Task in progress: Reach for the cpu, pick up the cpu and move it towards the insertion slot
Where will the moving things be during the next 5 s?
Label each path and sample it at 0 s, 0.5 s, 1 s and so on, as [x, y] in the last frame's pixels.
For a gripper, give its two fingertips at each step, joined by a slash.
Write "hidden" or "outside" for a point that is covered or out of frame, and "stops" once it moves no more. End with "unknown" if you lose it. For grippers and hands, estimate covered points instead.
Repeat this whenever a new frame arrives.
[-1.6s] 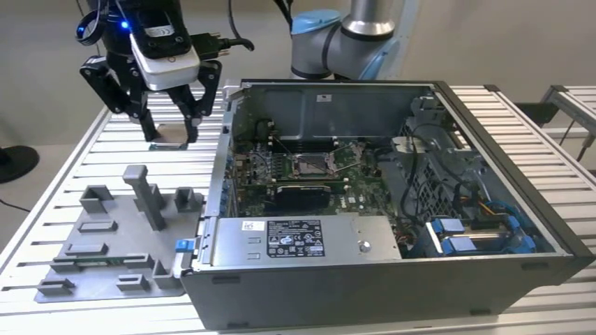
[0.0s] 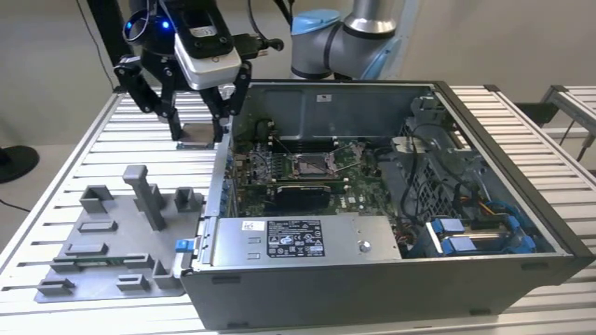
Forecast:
square metallic CPU: [197, 136] [203, 136] [209, 135] [214, 135] [219, 135] [224, 135] [228, 135] [232, 135] stops
gripper: [206, 142]/[206, 142] [214, 142]/[214, 142] [219, 142]/[219, 142] [223, 142]/[223, 142] [228, 142]/[228, 142] [232, 142]/[232, 142] [237, 142]/[237, 142] [240, 142]/[240, 142] stops

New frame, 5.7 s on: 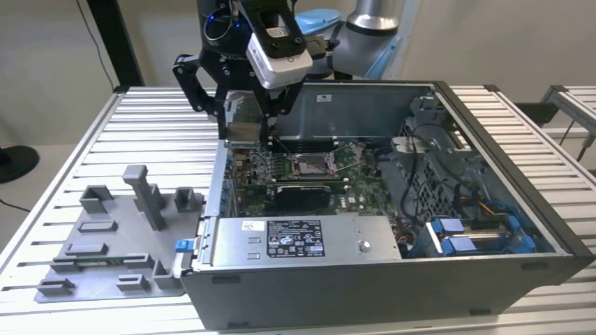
square metallic CPU: [243, 135] [248, 134] [254, 134] [259, 134] [264, 134] [269, 134] [274, 134] [278, 134] [283, 134] [287, 134] [291, 134]
gripper: [252, 142]/[252, 142] [257, 142]/[257, 142] [262, 142]/[262, 142] [267, 142]/[267, 142] [272, 142]/[272, 142] [277, 142]/[277, 142] [282, 142]/[282, 142] [286, 142]/[286, 142] [291, 142]/[291, 142] [295, 142]/[295, 142] [299, 142]/[299, 142]

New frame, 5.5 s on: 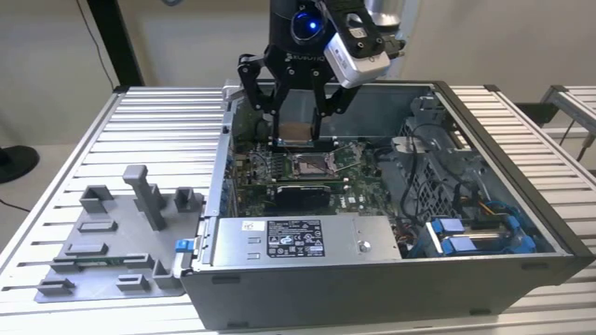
square metallic CPU: [295, 134] [298, 134] [300, 134] [302, 134] [305, 134] [311, 133] [316, 132] [320, 131] [322, 131] [325, 131] [327, 130]
gripper: [301, 141]/[301, 141] [304, 141]/[304, 141] [306, 141]/[306, 141] [308, 141]/[308, 141] [311, 141]/[311, 141] [316, 141]/[316, 141] [321, 140]/[321, 140] [328, 139]/[328, 139] [333, 139]/[333, 139] stops

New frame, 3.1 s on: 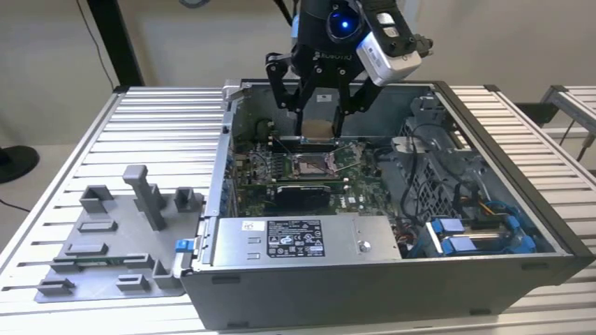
square metallic CPU: [318, 131] [320, 131] [323, 131] [325, 131] [328, 130] [329, 130] [330, 129] [331, 125] [332, 120] [332, 116] [332, 113]
gripper: [322, 140]/[322, 140] [329, 139]/[329, 139] [333, 139]/[333, 139] [334, 139]/[334, 139] [334, 139]/[334, 139] [334, 139]/[334, 139] [335, 137]/[335, 137] [336, 133]/[336, 133] [336, 129]/[336, 129] [336, 125]/[336, 125] [336, 121]/[336, 121]

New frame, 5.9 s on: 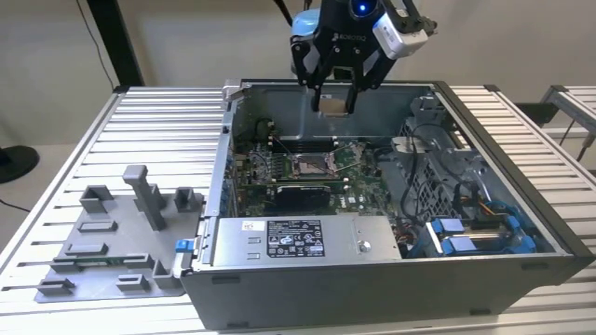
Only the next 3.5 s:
square metallic CPU: [332, 108] [332, 105] [333, 102] [333, 100] [333, 98] [332, 95] [331, 91] [328, 87]
gripper: [336, 115]/[336, 115] [336, 112]/[336, 112] [337, 109]/[337, 109] [337, 107]/[337, 107] [337, 105]/[337, 105] [336, 99]/[336, 99] [334, 96]/[334, 96] [332, 93]/[332, 93]

